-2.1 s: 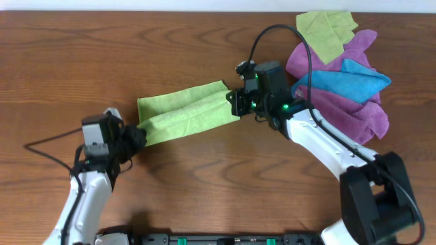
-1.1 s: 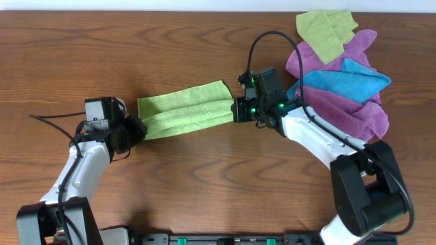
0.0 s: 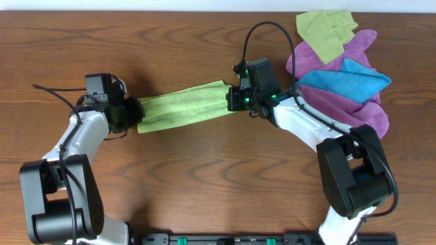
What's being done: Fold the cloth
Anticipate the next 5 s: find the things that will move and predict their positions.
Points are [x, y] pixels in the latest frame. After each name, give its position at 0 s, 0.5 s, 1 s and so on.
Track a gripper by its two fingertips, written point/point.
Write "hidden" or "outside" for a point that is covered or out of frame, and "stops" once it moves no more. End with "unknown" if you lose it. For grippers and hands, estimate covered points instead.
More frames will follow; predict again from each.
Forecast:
robot's left gripper: [142, 113]/[143, 113] [135, 121]/[147, 114] [134, 100]/[135, 100] [145, 110]/[146, 110] [146, 118]/[147, 117] [146, 117]/[147, 117] [146, 116]/[147, 116] [146, 116]/[147, 115] [147, 115]/[148, 115] [165, 117]/[165, 117] [177, 121]/[177, 121]
robot's right gripper: [227, 97]/[227, 97] [224, 99]/[233, 98] [229, 86]/[230, 86] [233, 90]/[233, 90] [234, 92]/[242, 91] [237, 82]/[248, 85] [228, 95]/[240, 99] [218, 96]/[228, 99] [221, 98]/[221, 98] [209, 95]/[209, 95] [212, 96]/[212, 96]

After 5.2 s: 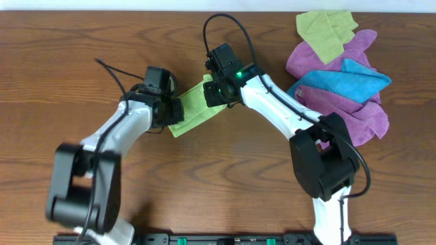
light green cloth: [194, 107] [191, 109] [187, 110] stops
robot's left gripper: [177, 114]/[177, 114] [102, 98]/[102, 97] [90, 115]/[91, 114] [90, 114]/[91, 113] [87, 119]/[100, 111] [130, 147]/[146, 141] [146, 149]/[163, 137] [156, 142]/[170, 130] [161, 135]/[177, 123] [161, 129]/[177, 118] [161, 127]/[178, 116]
robot's right gripper: [212, 97]/[212, 97] [203, 98]/[203, 98] [185, 116]/[185, 116] [171, 124]/[180, 116] [171, 119]/[187, 105] [244, 92]/[283, 73] [332, 120]/[386, 107] [338, 143]/[392, 130] [374, 207]/[430, 218] [383, 204]/[435, 225] [340, 159]/[384, 169]

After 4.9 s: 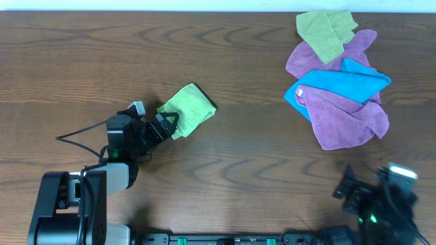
light green cloth: [187, 110] [189, 109] [192, 103] [145, 72] [97, 38] [94, 26] [102, 34] [101, 42] [99, 50] stops
robot's left gripper: [161, 127]/[177, 116] [169, 126]/[186, 116] [177, 120]/[177, 120] [146, 47]/[147, 47] [89, 36]/[89, 35] [89, 15]/[90, 15] [100, 41]/[101, 38] [93, 59]/[97, 39] [82, 69]/[92, 46] [75, 54]/[87, 32] [96, 30]/[97, 30]
robot's right gripper: [347, 165]/[391, 178] [340, 154]/[384, 163] [336, 169]/[380, 177] stops

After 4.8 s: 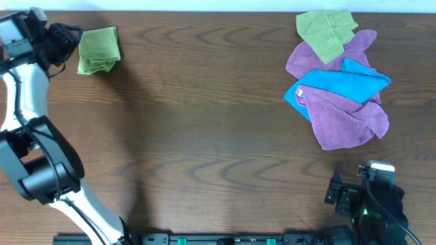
robot's left gripper: [79, 33]/[82, 30] [100, 45]/[100, 45] [97, 61]/[98, 61] [95, 59]/[95, 58] [72, 23]/[72, 22] [116, 25]/[144, 22] [106, 16]/[138, 12] [53, 17]/[98, 11] [16, 85]/[72, 73] [49, 148]/[96, 136] [88, 141]/[126, 136]

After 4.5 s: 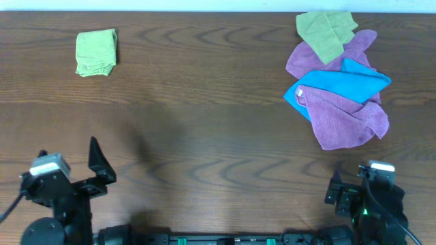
robot's left gripper: [49, 148]/[96, 136] [88, 141]/[126, 136] [93, 142]/[128, 135] [90, 144]/[126, 136] [86, 145]/[122, 136] stops
robot's right gripper: [335, 171]/[379, 179] [336, 171]/[379, 179] [336, 171]/[379, 179] [336, 171]/[379, 179] [336, 171]/[379, 179] [336, 171]/[379, 179] [336, 171]/[379, 179] [336, 149]/[377, 158] [317, 156]/[353, 163] [312, 157]/[348, 162] [312, 157]/[348, 162]

